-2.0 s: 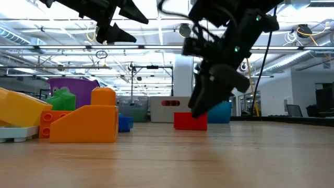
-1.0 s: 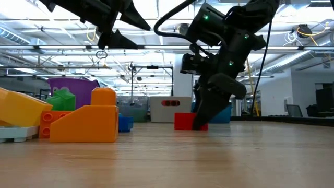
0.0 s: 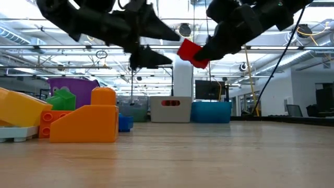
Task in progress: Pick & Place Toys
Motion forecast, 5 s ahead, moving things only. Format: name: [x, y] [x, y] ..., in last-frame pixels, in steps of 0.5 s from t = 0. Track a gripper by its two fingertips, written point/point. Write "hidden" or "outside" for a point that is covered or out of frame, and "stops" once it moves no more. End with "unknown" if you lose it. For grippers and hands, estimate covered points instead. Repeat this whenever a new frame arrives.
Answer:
red block: [194, 54] [193, 55] [186, 46] [175, 32] [150, 66] [129, 95] [127, 106] [126, 112] stops
robot's left gripper: [173, 60]/[180, 38] [190, 55]/[199, 41] [193, 53]/[197, 46] [173, 31]/[178, 23] [130, 58]/[138, 58] [128, 85]/[138, 85] [139, 79]/[147, 76] [119, 81]/[125, 77] [89, 102]/[94, 104] [84, 112]/[89, 113] [82, 112]/[87, 113]
robot's right gripper: [196, 60]/[194, 62] [194, 56]/[192, 59] [195, 59]/[193, 61] [203, 53]/[199, 55] [213, 43]/[209, 47] [212, 43]/[208, 47] stops

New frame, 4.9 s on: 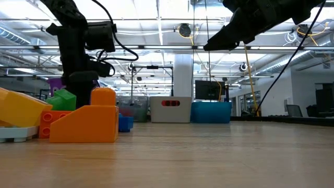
small yellow block: hidden hidden hidden [127, 89] [156, 50] [154, 57] [145, 83] [138, 103] hidden hidden hidden
robot's left gripper: [82, 112]/[87, 114] [80, 120]/[84, 122] [89, 119]/[91, 120] [117, 98]/[118, 97] [159, 45]/[161, 42] [146, 65]/[150, 63] [134, 92]/[138, 91] [135, 95]/[144, 91] [141, 72]/[148, 62] [124, 86]/[128, 78] [111, 112]/[119, 113]
robot's right gripper: [209, 44]/[206, 48] [209, 44]/[206, 48] [209, 43]/[205, 47] [208, 42]/[205, 46] [204, 34]/[201, 39] [205, 34]/[202, 39] [205, 35]/[202, 40] [205, 35]/[202, 40] stops

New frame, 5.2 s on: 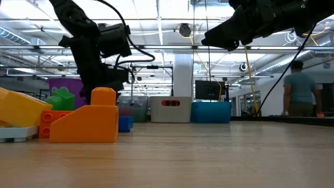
green block: [61, 101] [61, 101] [61, 101] [61, 101] [60, 102] [65, 107] stops
large blue block: hidden hidden hidden hidden [113, 121] [129, 120] stops
flat dark blue block: [118, 124] [118, 124] [118, 124] [118, 124] [120, 124] [131, 125] stops
robot's left gripper: [107, 121]/[115, 124] [89, 113]/[98, 115] [52, 101]/[50, 105] [48, 108]/[39, 116] [67, 114]/[63, 122] [99, 112]/[92, 118] [106, 109]/[99, 117] [112, 118]/[105, 124] [108, 123]/[103, 127] [108, 114]/[107, 116] [152, 67]/[154, 64]

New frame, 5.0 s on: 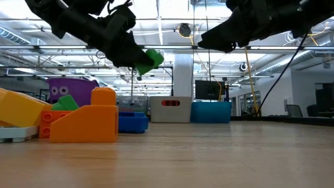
light green block: [148, 62] [147, 57] [145, 58] [140, 68] [130, 94] [126, 103] stops
robot's left gripper: [152, 67]/[154, 64] [152, 61]/[152, 57] [151, 61]/[153, 58] [138, 72]/[143, 70] [135, 95]/[140, 93] [139, 86]/[147, 83] [127, 72]/[133, 67] [76, 105]/[81, 107] [75, 108]/[69, 113] [80, 117]/[75, 124] [94, 114]/[96, 116]
robot's right gripper: [203, 39]/[200, 45] [168, 58]/[170, 63] [164, 57]/[164, 62] [181, 50]/[181, 53] [182, 58]/[184, 59] [182, 56]/[184, 58] [181, 55]/[183, 57] stops

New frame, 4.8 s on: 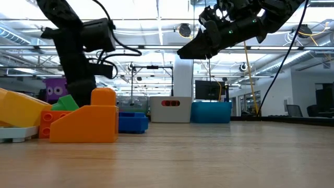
robot's left gripper: [87, 117]/[88, 122] [104, 101]/[105, 102] [86, 114]/[76, 117] [85, 121]/[80, 123] [125, 81]/[123, 82] [136, 75]/[139, 76] [129, 89]/[137, 92] [139, 70]/[145, 66] [138, 65]/[138, 57] [137, 103]/[134, 103] [138, 120]/[138, 127]

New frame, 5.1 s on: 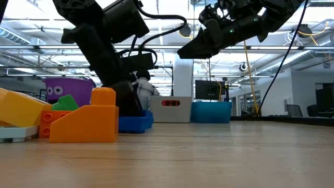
large blue block: [137, 120] [142, 90] [138, 52] [137, 70] [136, 87] [139, 91] [133, 107] stops
flat dark blue block: [131, 125] [131, 125] [131, 125] [131, 125] [131, 125] [131, 125] [131, 125] [131, 125] [136, 120] [140, 115] [145, 110]
robot's left gripper: [140, 120]/[139, 125] [152, 85]/[152, 85] [143, 49]/[143, 49] [137, 80]/[137, 80] [132, 83]/[140, 85] [132, 87]/[143, 88] [128, 87]/[139, 87] [151, 79]/[154, 69] [149, 95]/[140, 94] [141, 124]/[135, 129] [152, 110]/[152, 111]

